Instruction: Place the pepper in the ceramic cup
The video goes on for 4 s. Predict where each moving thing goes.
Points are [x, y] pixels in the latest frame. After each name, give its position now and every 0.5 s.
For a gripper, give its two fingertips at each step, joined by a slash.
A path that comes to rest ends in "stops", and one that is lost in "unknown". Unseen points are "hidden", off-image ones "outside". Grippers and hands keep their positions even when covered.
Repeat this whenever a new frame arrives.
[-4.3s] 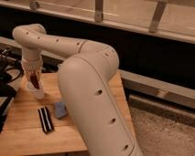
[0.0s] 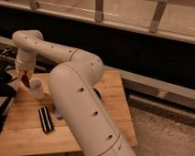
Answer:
dark red pepper: [26, 80] [26, 82] [27, 81] [30, 78] [30, 77] [30, 79] [31, 81] [33, 84] [35, 86]
robot's right gripper: [23, 81]/[27, 80] [23, 83]/[27, 82] [24, 81]/[28, 81] [28, 78]/[32, 77] [27, 77]/[31, 77] [28, 79]/[30, 78] [27, 79]/[31, 79] [19, 80]/[37, 79] [15, 80]/[39, 79]

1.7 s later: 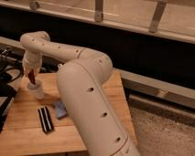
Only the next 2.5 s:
dark red pepper: [32, 77] [29, 78] [30, 80] [32, 82] [34, 85] [35, 87]
robot's right gripper: [29, 77]/[33, 77] [26, 77]/[31, 77] [28, 79]/[30, 79] [24, 80]/[33, 80] [16, 79]/[40, 79] [15, 80]/[40, 79]

